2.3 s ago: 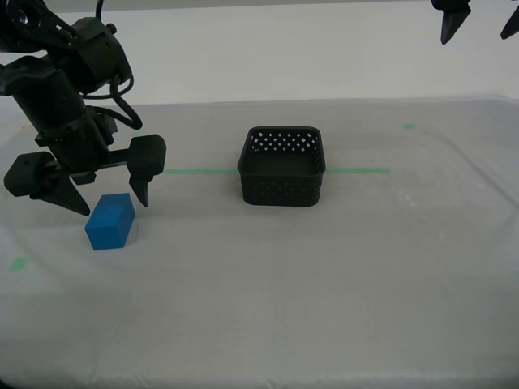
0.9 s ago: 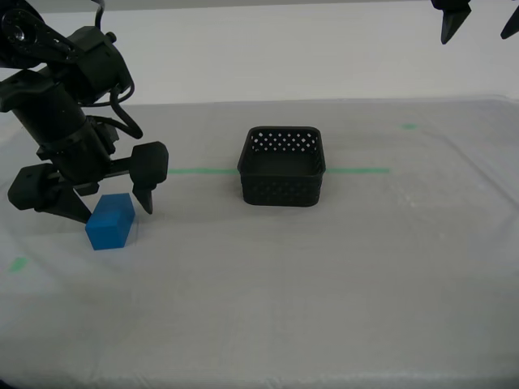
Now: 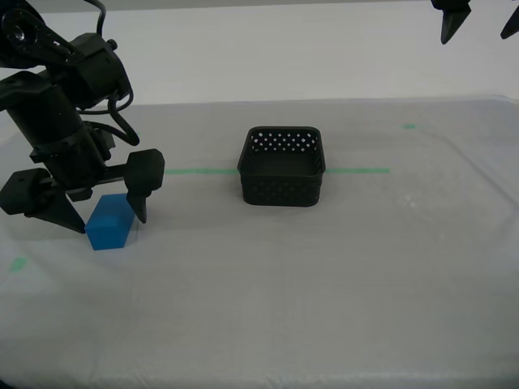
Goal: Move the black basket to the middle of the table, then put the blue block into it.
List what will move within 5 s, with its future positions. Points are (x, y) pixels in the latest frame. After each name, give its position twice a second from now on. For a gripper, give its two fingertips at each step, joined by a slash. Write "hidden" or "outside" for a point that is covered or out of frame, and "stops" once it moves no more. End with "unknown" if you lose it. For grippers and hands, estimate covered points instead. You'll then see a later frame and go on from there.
blue block: (110, 221) (113, 222) (114, 220) (120, 195) (137, 147) (158, 84) (184, 53) (234, 87) (264, 109) (280, 141) (285, 136)
left gripper: (84, 233)/(144, 222) (94, 228)/(133, 224) (96, 225)/(131, 222) (102, 197)/(137, 197) (116, 147)/(152, 150) (137, 83)/(173, 85) (164, 53)/(200, 53) (218, 88)/(249, 89) (250, 110)/(278, 112) (266, 143)/(293, 143) (272, 138)/(299, 139)

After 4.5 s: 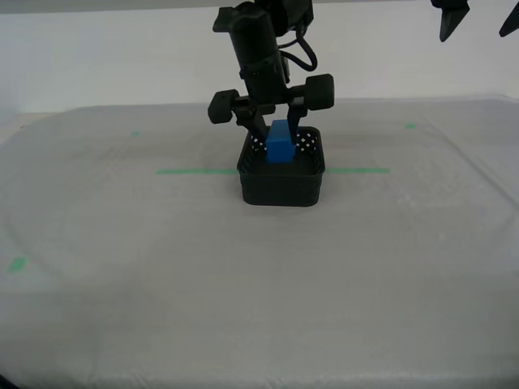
blue block: (281, 142) (286, 137) (288, 152) (290, 167) stops
left gripper: (267, 143)/(294, 144) (272, 138)/(299, 139) (267, 139)/(305, 139) (263, 141)/(311, 140) (260, 132)/(309, 130) (251, 114)/(302, 110) (223, 91)/(274, 85) (170, 84)/(223, 77) (94, 70)/(152, 61) (43, 51)/(106, 47) (27, 43)/(89, 42)

